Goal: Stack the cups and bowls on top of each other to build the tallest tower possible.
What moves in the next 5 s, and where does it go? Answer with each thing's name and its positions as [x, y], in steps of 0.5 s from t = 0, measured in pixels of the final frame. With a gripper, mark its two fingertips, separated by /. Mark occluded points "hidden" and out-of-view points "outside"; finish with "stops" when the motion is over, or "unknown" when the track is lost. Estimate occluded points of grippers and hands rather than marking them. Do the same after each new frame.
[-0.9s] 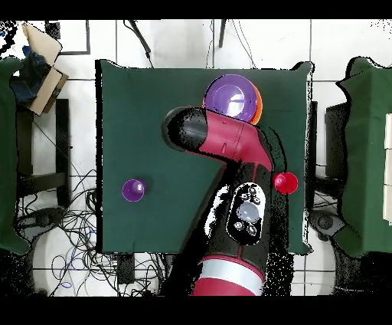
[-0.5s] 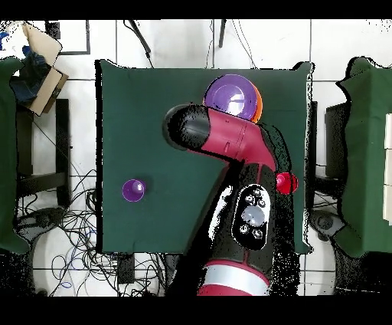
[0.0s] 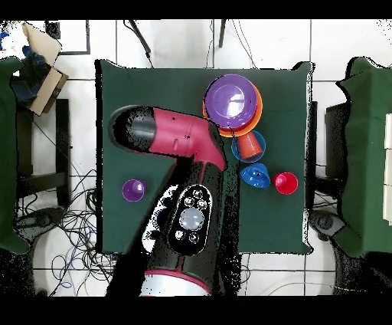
gripper: [162, 118]/[174, 125] [146, 127]/[157, 134] [142, 138]/[152, 146] [142, 145]/[151, 153] [137, 148]/[146, 157] [133, 157]/[140, 166] [134, 159]/[141, 169] [129, 158]/[136, 168] [121, 159]/[128, 169] [125, 165]/[132, 175] [127, 171]/[133, 181]

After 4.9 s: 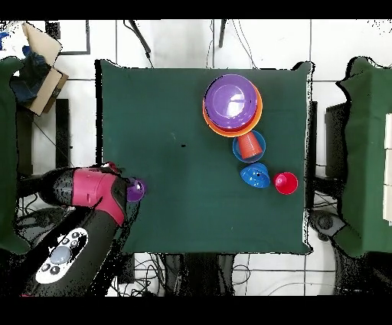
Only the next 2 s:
gripper: [126, 170]/[133, 180] [127, 176]/[132, 186] [123, 178]/[129, 188] [123, 174]/[128, 184] [131, 175]/[132, 177]

